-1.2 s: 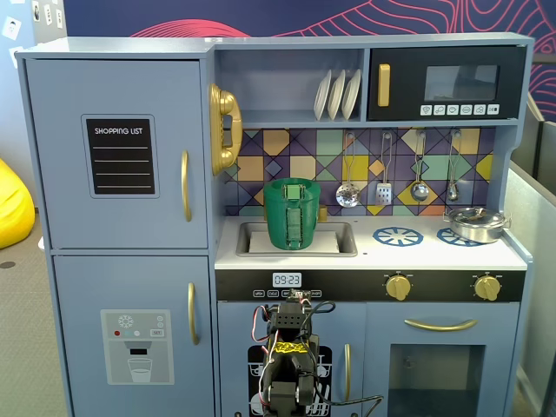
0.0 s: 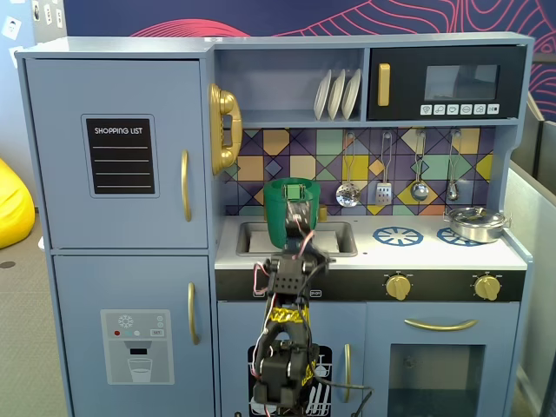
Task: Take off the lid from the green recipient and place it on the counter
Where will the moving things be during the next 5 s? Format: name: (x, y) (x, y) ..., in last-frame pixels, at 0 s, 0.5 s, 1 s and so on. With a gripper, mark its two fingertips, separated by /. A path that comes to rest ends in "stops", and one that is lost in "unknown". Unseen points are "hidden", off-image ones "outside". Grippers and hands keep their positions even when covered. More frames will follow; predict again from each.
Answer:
green round lid: (292, 189) (292, 189) (292, 189) (291, 188) (291, 187) (301, 177) (360, 187) (401, 223) (405, 240) stops
black robot gripper: (280, 254)/(320, 255) (274, 218)/(318, 219) (273, 196)/(317, 196) (280, 190)/(308, 190) (284, 187)/(301, 187) (290, 178)/(307, 178) (342, 188)/(359, 191) (382, 223)/(398, 227) (366, 247)/(387, 251) (332, 259)/(359, 263) (299, 270)/(332, 275)

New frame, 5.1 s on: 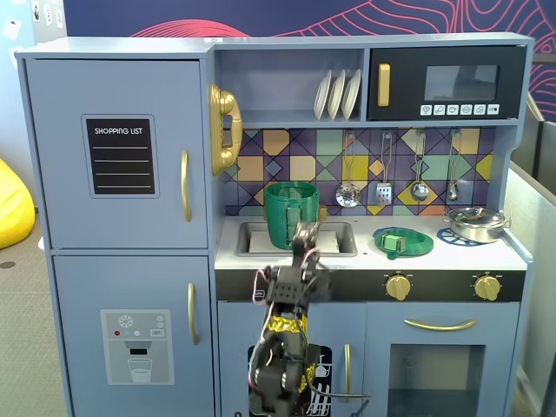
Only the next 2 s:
black robot gripper: (292, 273)/(327, 277) (288, 311)/(305, 311) (291, 317)/(301, 317) stops

